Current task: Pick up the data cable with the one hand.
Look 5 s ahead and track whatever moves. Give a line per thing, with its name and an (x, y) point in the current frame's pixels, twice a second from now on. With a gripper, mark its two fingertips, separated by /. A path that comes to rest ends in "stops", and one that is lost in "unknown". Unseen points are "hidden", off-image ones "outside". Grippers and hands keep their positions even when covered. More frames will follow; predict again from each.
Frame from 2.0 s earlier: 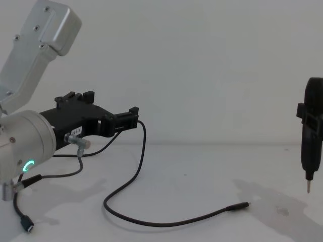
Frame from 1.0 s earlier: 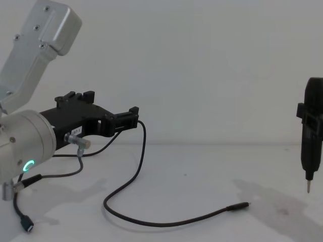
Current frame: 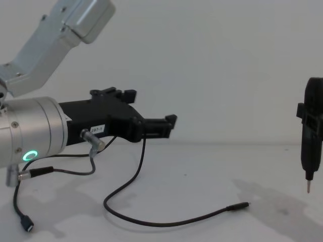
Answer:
black data cable: (134, 177) (134, 177) (134, 177) (134, 177) (134, 177) (134, 177) (134, 177) (132, 176) (126, 174) (126, 171) (127, 167)
black test pen: (312, 129) (312, 129) (312, 129) (312, 129) (312, 129) (312, 129) (312, 129) (312, 129) (312, 129) (311, 117) (307, 94)
left gripper: (131, 96)/(173, 120) (147, 121)/(182, 151) (162, 145)/(191, 183) (167, 163)/(194, 201) (168, 177)/(196, 215) (170, 182)/(198, 219) (172, 188)/(200, 224) (177, 195)/(194, 218) (179, 202)/(184, 209) (182, 194)/(187, 200) (189, 177)/(193, 183)
right gripper: (300, 111)/(309, 109) (300, 111)/(309, 109) (300, 111)/(309, 109) (300, 111)/(309, 109) (300, 111)/(309, 109) (300, 111)/(309, 109) (300, 111)/(309, 109) (300, 111)/(309, 109) (300, 111)/(309, 109) (299, 99)/(308, 97) (296, 76)/(305, 75)

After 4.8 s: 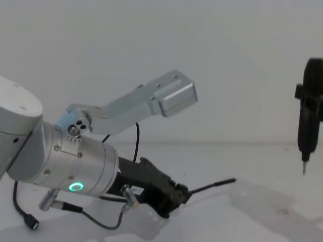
black data cable: (126, 170) (129, 162) (130, 159) (132, 155) stops
black test pen: (310, 109) (303, 72) (297, 64) (290, 56) (283, 53) (278, 52) (275, 51) (274, 50) (274, 50) (275, 50) (277, 51)
left gripper: (184, 190)/(188, 195) (196, 159)/(200, 164) (199, 151)/(203, 157) (201, 144)/(206, 149) (202, 141)/(207, 146) stops
right gripper: (299, 92)/(308, 90) (292, 53)/(302, 52) (286, 45)/(297, 44) (281, 37)/(291, 36) (274, 32)/(285, 32) (269, 31)/(279, 31) (266, 29)/(277, 29) (265, 29)/(276, 29) (265, 29)/(276, 29) (266, 29)/(277, 29) (268, 30)/(279, 30)

